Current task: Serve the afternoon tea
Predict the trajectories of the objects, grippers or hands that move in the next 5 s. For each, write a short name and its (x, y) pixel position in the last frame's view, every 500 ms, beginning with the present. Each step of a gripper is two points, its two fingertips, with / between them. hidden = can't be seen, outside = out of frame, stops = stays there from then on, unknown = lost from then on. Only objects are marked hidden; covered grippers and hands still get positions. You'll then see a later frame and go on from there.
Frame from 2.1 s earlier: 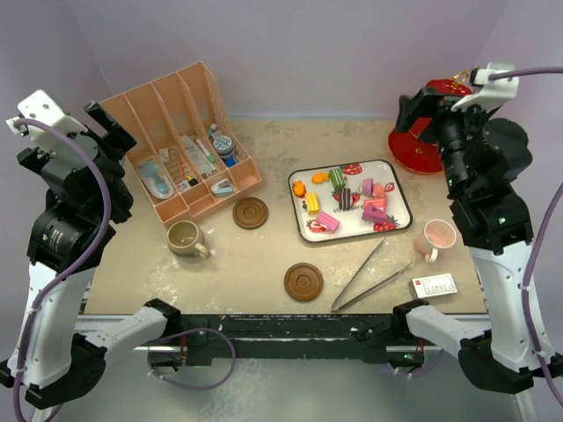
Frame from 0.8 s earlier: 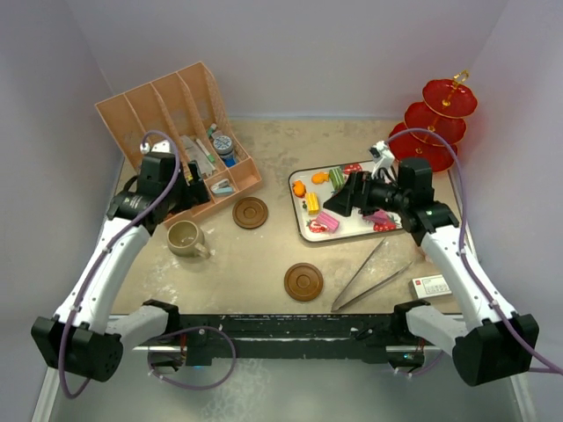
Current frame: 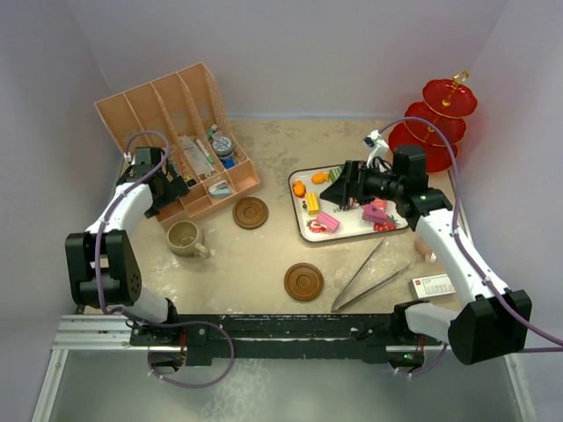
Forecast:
peach desk organizer: (178, 145) (168, 133) (161, 128) (161, 128) (157, 127) stops
brown wooden coaster: (250, 213) (250, 213) (250, 213) (250, 213) (250, 213) (250, 213) (250, 213) (250, 213) (249, 218) (245, 232) (243, 242)
robot's left gripper: (161, 209)/(184, 194) (150, 198)/(174, 185) (135, 192)/(158, 178) (145, 167)/(168, 151) (164, 187)/(184, 173) (146, 185)/(168, 170) (192, 162)/(217, 153) (256, 190)/(280, 186) (264, 192)/(288, 189) (241, 216)/(265, 214) (233, 225)/(258, 222)
robot's right gripper: (322, 194)/(341, 192) (321, 197)/(339, 195) (321, 198)/(340, 196) (321, 199)/(340, 197) (321, 199)/(340, 197) (323, 198)/(344, 199) (326, 192)/(350, 196) (354, 190)/(379, 201) (355, 195)/(380, 207) (377, 189)/(403, 205) (391, 177)/(414, 193)

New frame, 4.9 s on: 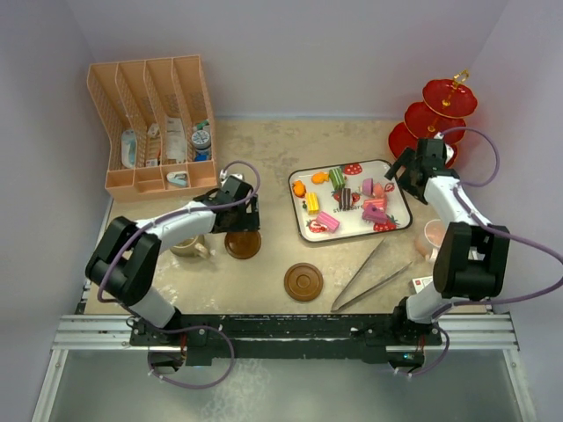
brown wooden coaster: (243, 242) (243, 242) (243, 242) (243, 242) (241, 243) (230, 246) (217, 251) stops
strawberry-print tray of pastries: (350, 200) (350, 200) (350, 200) (348, 200) (326, 203) (295, 209) (283, 213) stops
robot's left gripper: (232, 227)/(257, 225) (235, 216)/(260, 212) (237, 215)/(262, 211) (238, 216)/(262, 211) (236, 218)/(261, 213) (228, 226)/(253, 221) (221, 224)/(247, 218) (220, 222)/(246, 215) (210, 206)/(239, 204) (200, 206)/(231, 205) (201, 208)/(232, 208)
robot's right gripper: (391, 178)/(415, 194) (402, 166)/(420, 185) (394, 173)/(411, 191) (388, 176)/(404, 193) (365, 173)/(380, 190) (336, 175)/(351, 191) (320, 181)/(339, 194) (387, 131)/(412, 146) (447, 76)/(476, 92) (444, 78)/(466, 93) (451, 74)/(469, 92)

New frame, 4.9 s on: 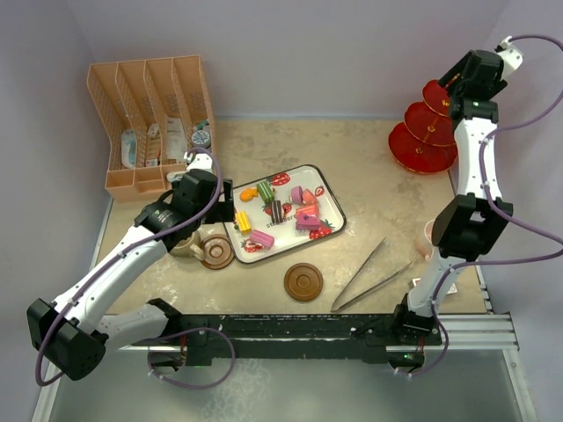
robot's left gripper: (200, 208)/(231, 208) (202, 208)/(233, 208) (206, 211)/(236, 213) (207, 215)/(237, 216) (209, 215)/(239, 215) (200, 215)/(230, 212) (195, 213)/(225, 207) (189, 213)/(219, 204) (185, 216)/(215, 206) stops
robot's right gripper: (451, 76)/(470, 93) (430, 73)/(446, 92) (428, 75)/(443, 96) (434, 98)/(446, 112) (432, 90)/(452, 103) (370, 104)/(401, 117) (307, 171)/(343, 173) (336, 180)/(362, 198) (297, 137)/(328, 136) (329, 167)/(354, 165) (354, 156)/(374, 153)

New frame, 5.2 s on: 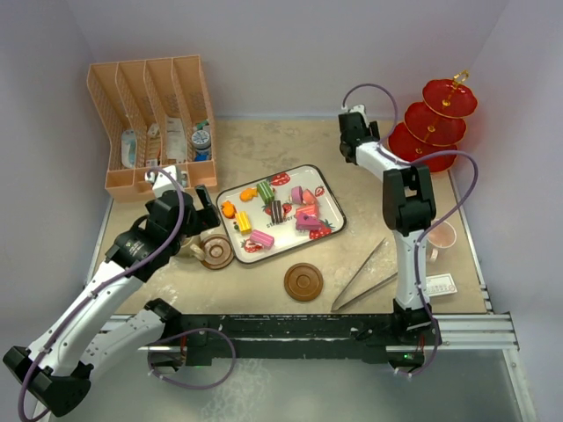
red three-tier cake stand: (433, 127) (433, 127) (432, 128) (424, 137) (408, 149) (389, 158) (380, 163) stops
robot's left gripper: (187, 218)/(216, 209) (192, 217)/(221, 209) (193, 217)/(222, 208) (194, 216)/(223, 208) (187, 221)/(217, 213) (184, 225)/(213, 216) (184, 225)/(213, 217) (181, 222)/(211, 214) (178, 215)/(209, 209) (175, 220)/(206, 215) (173, 220)/(204, 214)
robot's right gripper: (363, 151)/(380, 147) (381, 142)/(394, 139) (389, 145)/(394, 143) (388, 153)/(388, 153) (340, 169)/(340, 169) (339, 185)/(340, 185) (331, 191)/(339, 187) (318, 198)/(331, 194) (338, 233)/(351, 240) (339, 265)/(360, 283) (338, 269)/(359, 294)

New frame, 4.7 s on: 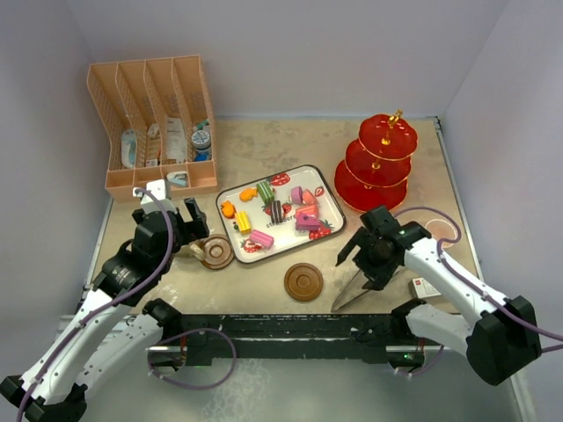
metal serving tongs: (369, 280) (369, 280) (369, 280) (369, 280) (368, 279) (368, 278) (370, 277) (370, 268) (369, 251) (352, 228) (322, 225)
robot's left gripper: (173, 220)/(204, 214) (173, 221)/(204, 214) (174, 221)/(205, 215) (175, 221)/(206, 215) (176, 222)/(207, 216) (174, 221)/(205, 215) (174, 221)/(205, 215) (174, 221)/(205, 215) (175, 221)/(206, 215) (177, 222)/(208, 216) (221, 208)/(242, 198)
robot's right gripper: (339, 265)/(362, 286) (339, 274)/(358, 300) (339, 277)/(357, 303) (342, 279)/(358, 303) (343, 280)/(358, 303) (345, 279)/(357, 299) (349, 284)/(356, 297) (356, 272)/(364, 283) (362, 261)/(371, 271) (346, 238)/(356, 244) (320, 240)/(330, 240)

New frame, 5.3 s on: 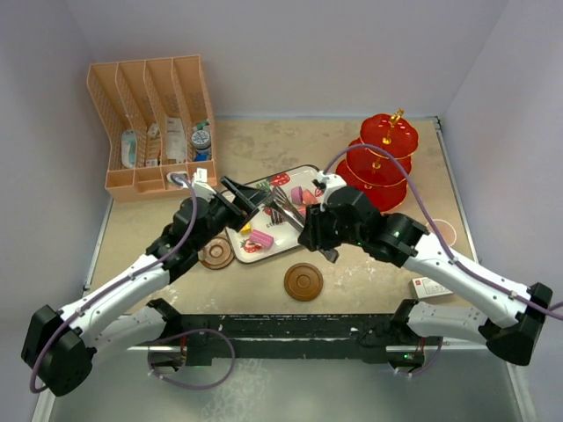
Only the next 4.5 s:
metal serving tongs: (302, 223) (296, 215) (290, 207) (284, 199) (288, 201) (293, 199) (300, 200) (316, 217) (321, 225) (312, 222)
robot's left gripper: (259, 206)/(270, 192) (275, 198)/(279, 185) (281, 191)/(283, 187) (281, 185)/(282, 183) (281, 188)/(282, 186) (281, 190)/(282, 185) (249, 206)/(261, 193) (185, 205)/(214, 198) (170, 217)/(201, 211) (164, 216)/(195, 209)
robot's right gripper: (300, 238)/(310, 234) (287, 223)/(299, 219) (286, 219)/(300, 213) (275, 220)/(292, 215) (269, 219)/(285, 218) (272, 217)/(283, 216) (289, 211)/(301, 211) (309, 233)/(321, 231) (313, 241)/(325, 238) (304, 235)/(314, 232)

